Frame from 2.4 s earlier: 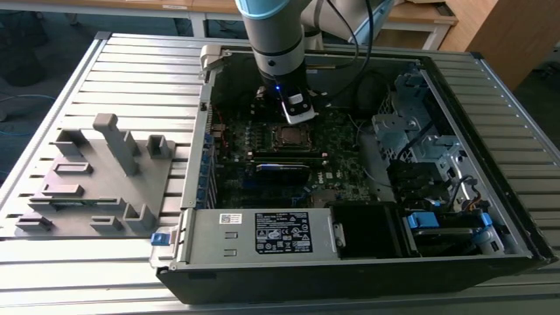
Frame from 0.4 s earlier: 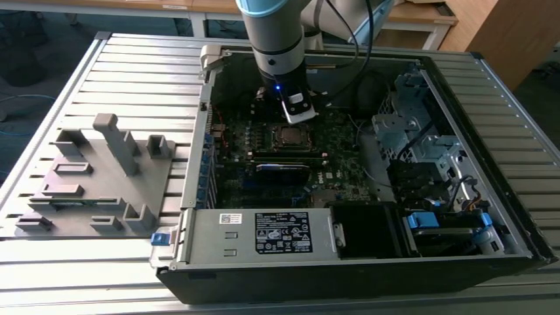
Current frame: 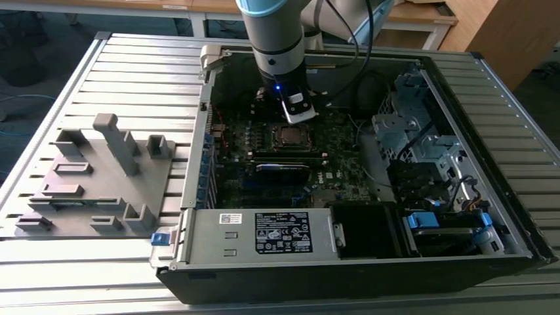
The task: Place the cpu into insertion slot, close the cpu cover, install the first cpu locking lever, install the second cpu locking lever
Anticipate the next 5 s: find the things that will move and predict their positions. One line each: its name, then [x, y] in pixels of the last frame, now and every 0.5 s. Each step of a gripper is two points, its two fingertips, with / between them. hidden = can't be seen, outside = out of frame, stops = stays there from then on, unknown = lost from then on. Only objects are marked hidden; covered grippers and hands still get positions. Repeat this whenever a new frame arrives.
gripper: [295, 124]/[295, 124] [295, 124]/[295, 124] [295, 124]/[295, 124] [295, 125]/[295, 125] [295, 126]/[295, 126] [295, 127]/[295, 126] [291, 128]/[291, 128] [288, 129]/[287, 129] stops

